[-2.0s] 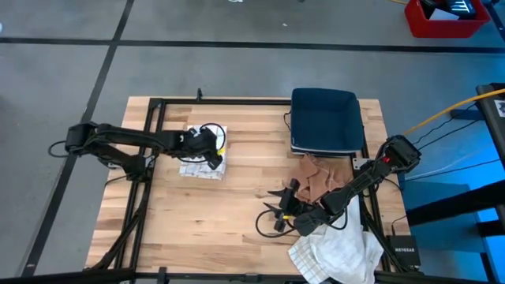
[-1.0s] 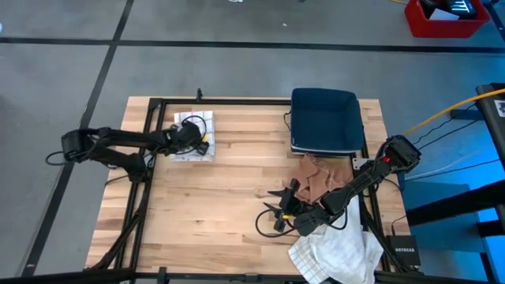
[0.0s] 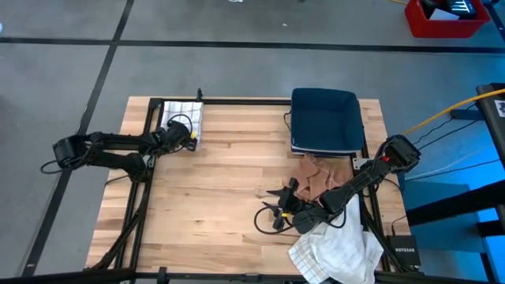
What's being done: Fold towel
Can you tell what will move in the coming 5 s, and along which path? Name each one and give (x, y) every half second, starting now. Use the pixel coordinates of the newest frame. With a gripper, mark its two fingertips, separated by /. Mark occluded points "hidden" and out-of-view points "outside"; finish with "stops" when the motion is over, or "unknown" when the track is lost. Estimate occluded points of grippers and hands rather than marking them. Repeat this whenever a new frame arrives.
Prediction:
loose white checked towel: (339, 245) (339, 245) (339, 245) (339, 245) (339, 245) (339, 245) (309, 235) (278, 226) (259, 218) (243, 210) (234, 205)
dusty pink towel: (320, 188) (320, 188) (320, 188) (320, 188) (320, 188) (320, 188) (312, 187) (303, 186) (296, 186) (289, 185) (285, 185)
robot's left gripper: (180, 134)/(186, 136) (208, 139)/(212, 144) (212, 167)/(213, 174) (211, 169)/(212, 176) (211, 165)/(213, 172) (211, 165)/(213, 172) (219, 163)/(220, 170) (225, 189)/(225, 196) (216, 197)/(216, 204) (204, 192)/(206, 198) (220, 230)/(220, 237)
robot's right gripper: (262, 202)/(267, 192) (262, 203)/(267, 193) (277, 194)/(280, 182) (315, 250)/(315, 239) (309, 254)/(316, 246) (312, 242)/(313, 241) (266, 207)/(266, 206) (234, 178)/(234, 178) (226, 150)/(229, 144) (251, 189)/(250, 178) (246, 202)/(246, 192)

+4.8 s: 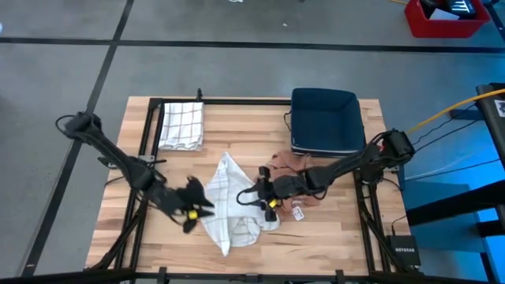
robot's left gripper: (215, 207)/(215, 214) (221, 246)/(221, 251) (221, 240)/(222, 249) (226, 246)/(228, 258) (225, 236)/(228, 248) (227, 245)/(228, 252) (224, 244)/(224, 246) (195, 235)/(195, 235) (171, 239)/(171, 239) (171, 230)/(171, 231) (172, 230)/(172, 230)
robot's right gripper: (245, 203)/(244, 192) (244, 210)/(244, 200) (245, 217)/(246, 207) (247, 219)/(247, 209) (247, 217)/(248, 207) (246, 217)/(248, 207) (247, 217)/(248, 207) (242, 216)/(242, 205) (235, 179)/(234, 169) (235, 162)/(233, 154) (227, 163)/(224, 155)

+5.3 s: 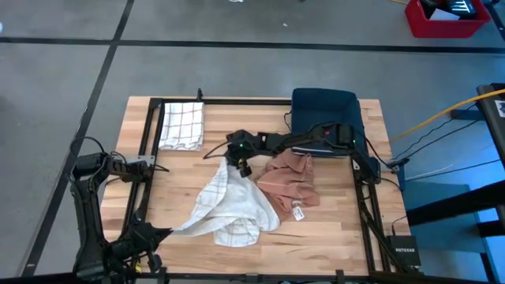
loose white checked towel: (232, 206) (231, 206) (232, 204) (235, 185) (237, 160) (233, 139) (225, 132) (217, 125) (229, 150) (230, 170) (228, 182)
robot's left gripper: (172, 230)/(172, 230) (172, 231)/(172, 231) (174, 228)/(174, 229) (184, 197)/(184, 197) (162, 142)/(162, 142) (139, 100)/(139, 101) (121, 68)/(121, 68) (123, 78)/(123, 78) (133, 126)/(133, 126) (145, 147)/(146, 147) (160, 153)/(160, 154)
robot's right gripper: (225, 164)/(222, 155) (222, 166)/(220, 158) (227, 153)/(227, 152) (264, 125)/(264, 125) (298, 83)/(298, 82) (327, 41)/(327, 41) (322, 38)/(322, 38) (314, 50)/(314, 50) (320, 95)/(320, 95) (288, 134)/(288, 134) (255, 157)/(255, 157)

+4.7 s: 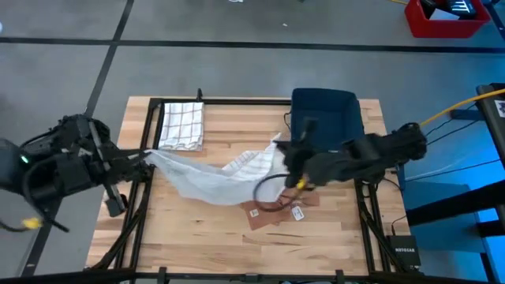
loose white checked towel: (229, 177) (227, 186) (230, 186) (232, 186) (233, 185) (234, 185) (250, 199) (248, 198) stops
dusty pink towel: (279, 189) (279, 189) (279, 189) (279, 189) (279, 189) (280, 190) (320, 221) (312, 224) (305, 228) (305, 228) (314, 224)
robot's left gripper: (153, 148)/(153, 149) (171, 174)/(171, 174) (185, 184)/(185, 185) (189, 176)/(189, 176) (190, 178)/(190, 179) stops
robot's right gripper: (273, 144)/(273, 144) (241, 166)/(241, 166) (221, 180)/(221, 178) (242, 191)/(242, 178) (285, 197)/(286, 184) (283, 195)/(287, 186) (336, 221)/(339, 214) (301, 227)/(305, 215) (312, 235)/(314, 223) (266, 244)/(264, 230) (269, 242)/(269, 230)

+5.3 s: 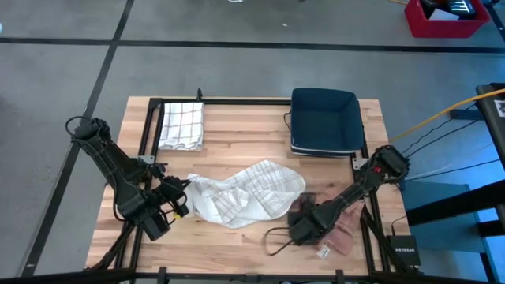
loose white checked towel: (246, 195) (246, 195) (246, 195) (246, 195) (246, 193) (244, 188) (243, 183) (241, 151) (232, 107) (226, 117) (234, 148)
robot's left gripper: (190, 181)/(190, 181) (188, 184)/(188, 184) (190, 185)/(190, 185) (191, 188)/(192, 188) (191, 188)/(191, 188) (191, 187)/(191, 187) (184, 152)/(184, 152) (162, 109)/(162, 110) (129, 62)/(130, 62) (124, 68)/(124, 68) (134, 134)/(134, 135)
robot's right gripper: (307, 221)/(307, 210) (309, 215)/(309, 203) (265, 214)/(267, 202) (251, 193)/(249, 183) (248, 201)/(242, 193) (242, 190)/(242, 189) (277, 133)/(277, 132) (308, 77)/(308, 77) (345, 34)/(345, 34) (320, 62)/(320, 61) (330, 110)/(330, 110)

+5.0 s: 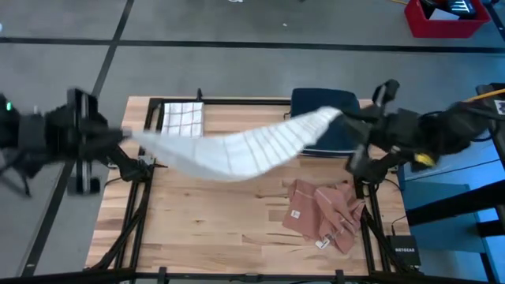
loose white checked towel: (234, 148) (226, 145) (219, 142) (216, 136) (218, 127) (220, 133) (222, 145) (228, 169) (226, 190) (222, 188) (222, 173)
robot's left gripper: (134, 134)/(134, 135) (106, 153)/(106, 153) (83, 87)/(83, 87) (104, 42)/(104, 43) (124, 62)/(124, 63) (125, 63)/(125, 63) (146, 104)/(146, 105) (131, 133)/(130, 133) (102, 147)/(102, 147) (98, 125)/(98, 125) (141, 92)/(141, 92)
robot's right gripper: (330, 110)/(330, 110) (370, 115)/(370, 114) (365, 88)/(365, 87) (326, 75)/(326, 75) (322, 82)/(322, 81) (315, 84)/(315, 84) (300, 112)/(300, 111) (321, 144)/(321, 144) (352, 141)/(351, 141) (340, 135)/(340, 134) (299, 103)/(299, 102)

